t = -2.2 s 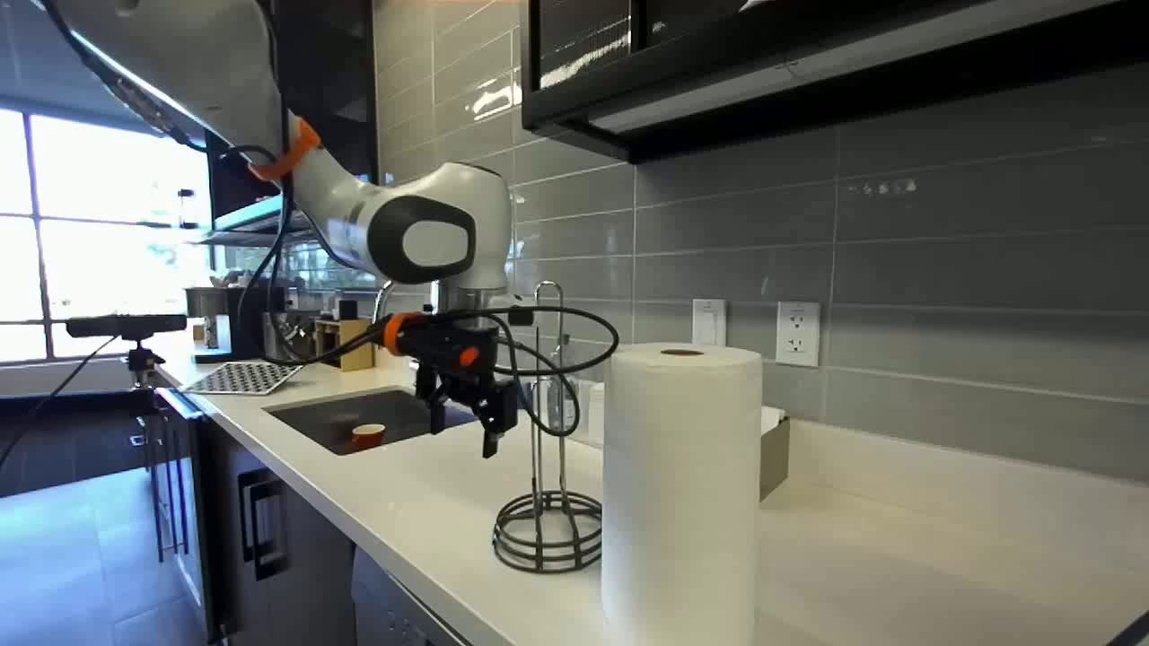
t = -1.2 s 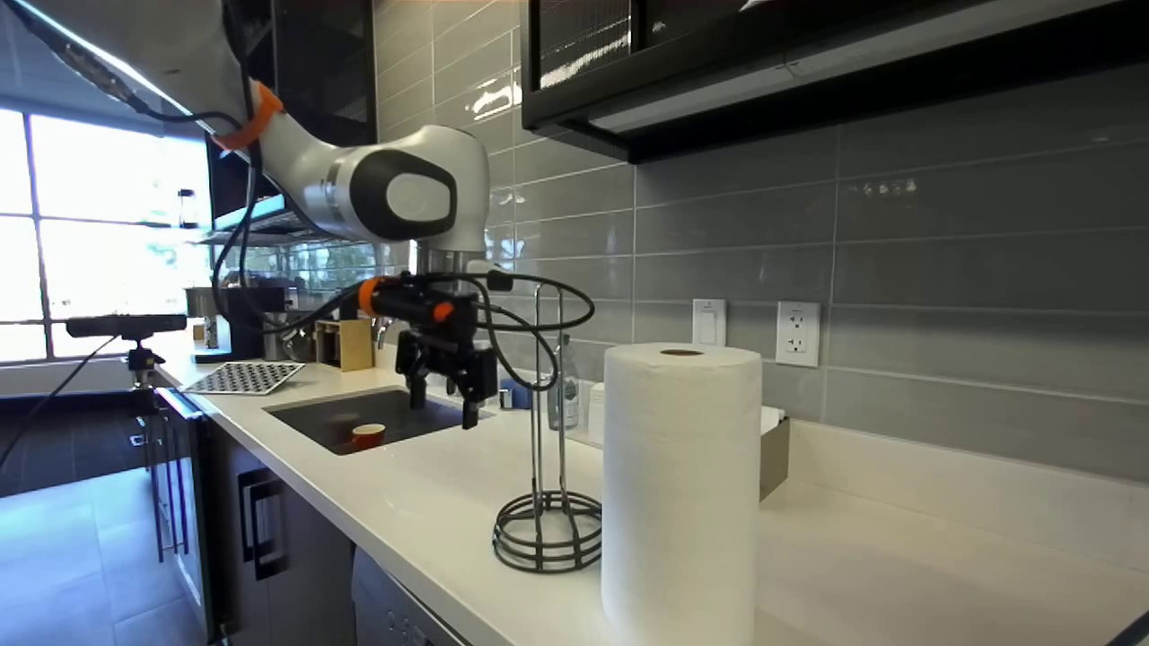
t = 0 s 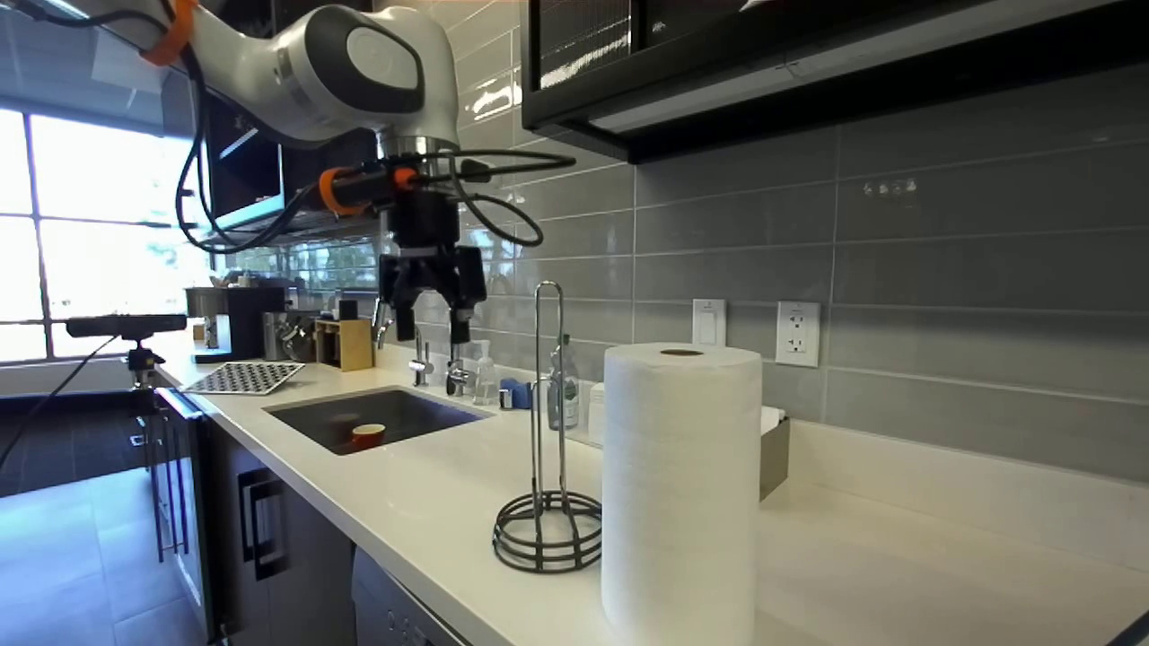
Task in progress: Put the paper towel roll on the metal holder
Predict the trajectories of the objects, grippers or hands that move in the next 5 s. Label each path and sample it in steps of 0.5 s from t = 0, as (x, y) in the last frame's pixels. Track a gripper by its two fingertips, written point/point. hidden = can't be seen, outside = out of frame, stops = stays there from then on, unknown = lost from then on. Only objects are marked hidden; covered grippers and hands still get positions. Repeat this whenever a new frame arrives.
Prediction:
gripper: (461, 342)/(411, 340) (523, 289)/(469, 298) (566, 271)/(505, 286) (599, 273)/(529, 288) (624, 304)/(549, 316) (632, 328)/(558, 338) (644, 332)/(569, 342) (657, 350)/(582, 359) (663, 347)/(589, 358) (669, 343)/(595, 355) (678, 349)/(602, 361)

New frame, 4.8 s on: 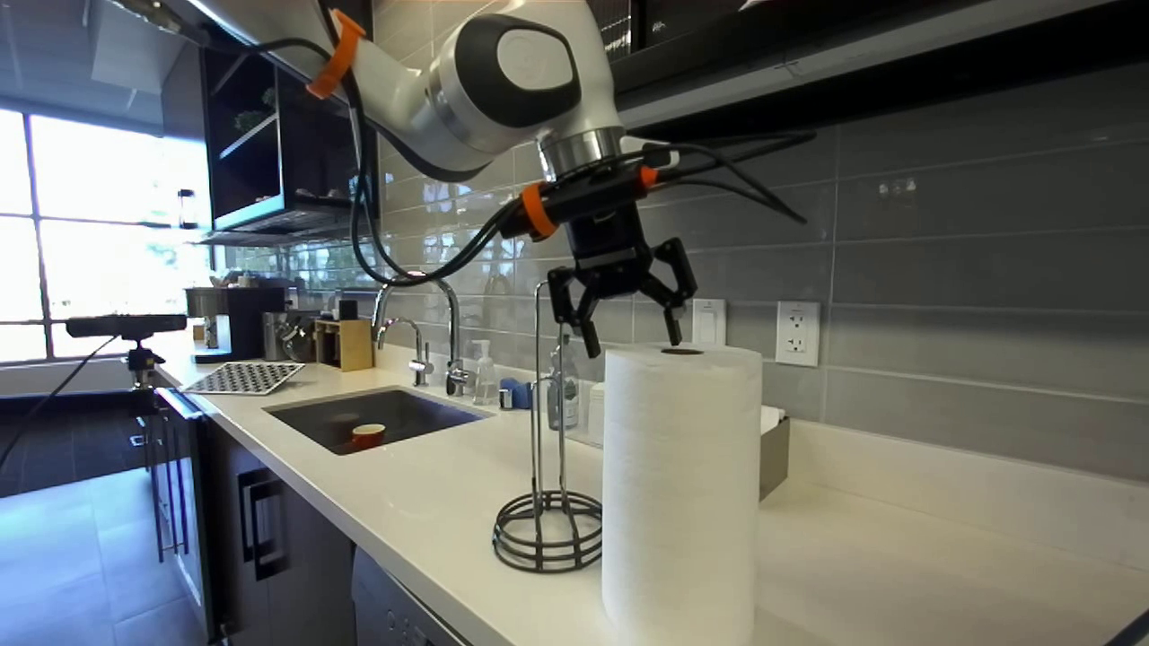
white paper towel roll: (680, 499) (680, 499) (677, 501) (614, 427) (568, 295) (558, 282) (551, 243) (544, 192) (538, 141) (531, 125) (534, 149)
gripper: (676, 342)/(601, 355) (672, 365)/(613, 373) (661, 369)/(622, 374) (602, 293)/(564, 301) (542, 176)/(505, 192) (533, 167)/(497, 183) (527, 150)/(491, 167) (507, 61)/(470, 83) (506, 33)/(470, 54) (506, 26)/(472, 43) (513, 55)/(479, 67)

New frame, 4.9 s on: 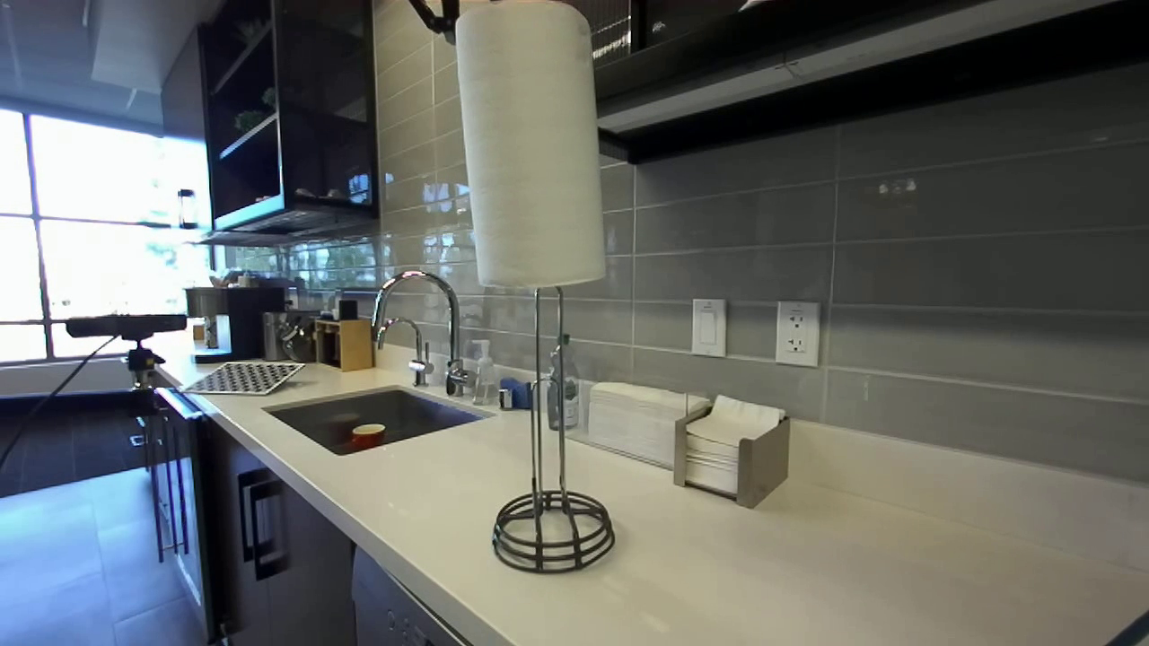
white paper towel roll: (531, 147) (548, 162) (551, 167) (546, 162) (522, 138) (522, 148) (526, 154) (531, 156) (535, 155) (538, 155) (542, 165)
gripper: (511, 51)/(477, 64) (529, 72)/(495, 83) (531, 77)/(498, 87) (528, 74)/(494, 84) (504, 50)/(470, 59) (504, 54)/(469, 62) (510, 68)/(476, 75) (516, 68)/(481, 75) (520, 69)/(486, 76) (520, 66)/(487, 74) (529, 83)/(496, 90)

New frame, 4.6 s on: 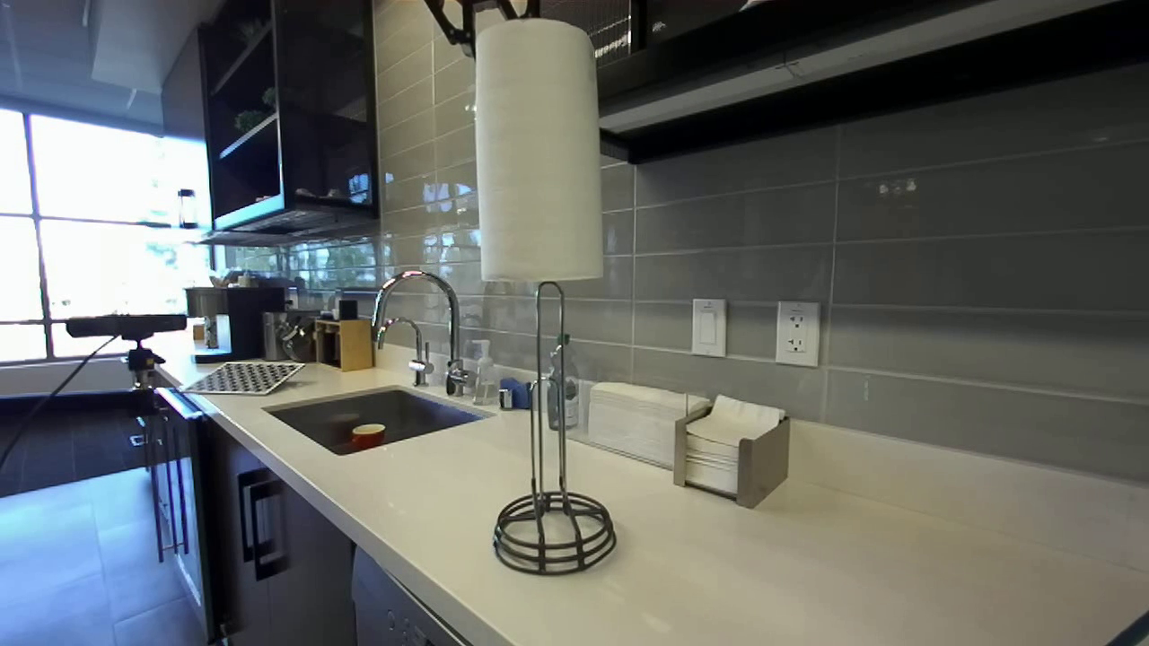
white paper towel roll: (539, 154) (543, 168) (548, 181) (551, 214) (550, 286) (549, 305) stops
gripper: (521, 67)/(488, 75) (531, 87)/(498, 95) (538, 102)/(505, 108) (547, 101)/(502, 109) (559, 89)/(491, 102) (562, 90)/(493, 102) (556, 119)/(485, 123) (540, 148)/(466, 143) (538, 173)/(464, 167) (561, 188)/(490, 187) (548, 201)/(497, 200)

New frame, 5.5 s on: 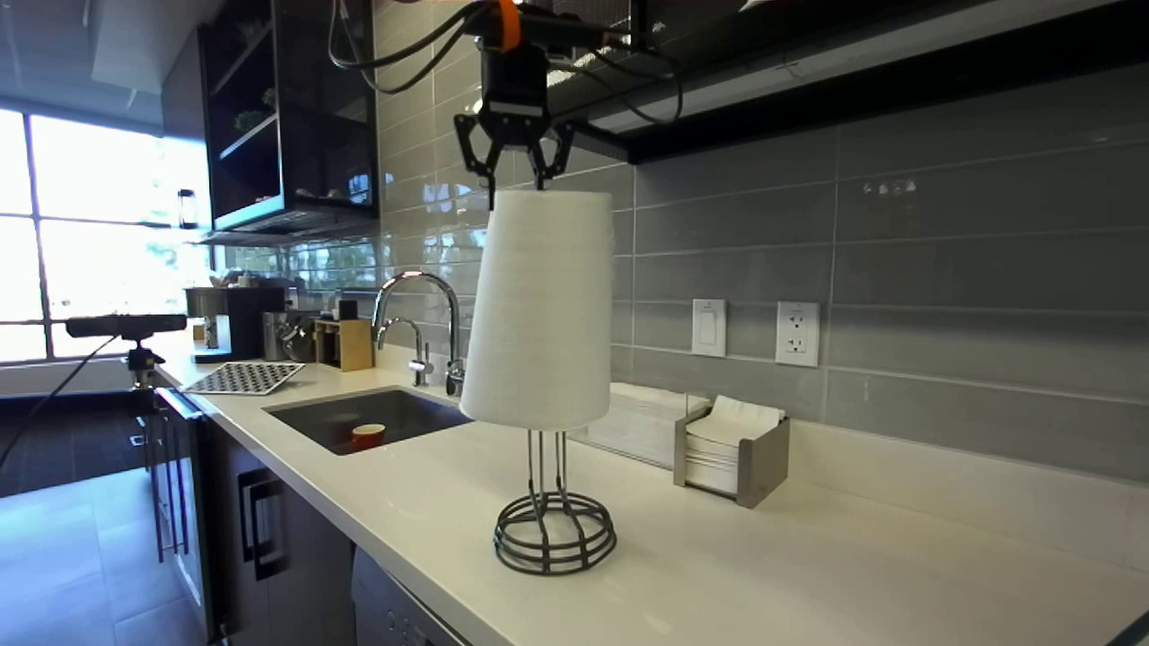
white paper towel roll: (544, 310) (543, 307) (542, 304) (540, 298) (539, 290) (540, 288) (543, 292) (546, 300) (544, 354) (543, 407) (542, 440)
gripper: (540, 211)/(498, 210) (534, 210)/(504, 210) (530, 208)/(500, 208) (527, 203)/(497, 203) (525, 193)/(495, 193) (526, 191)/(496, 190) (529, 196)/(498, 197) (530, 200)/(501, 201) (533, 205)/(505, 207) (550, 203)/(502, 209) (562, 193)/(497, 203)

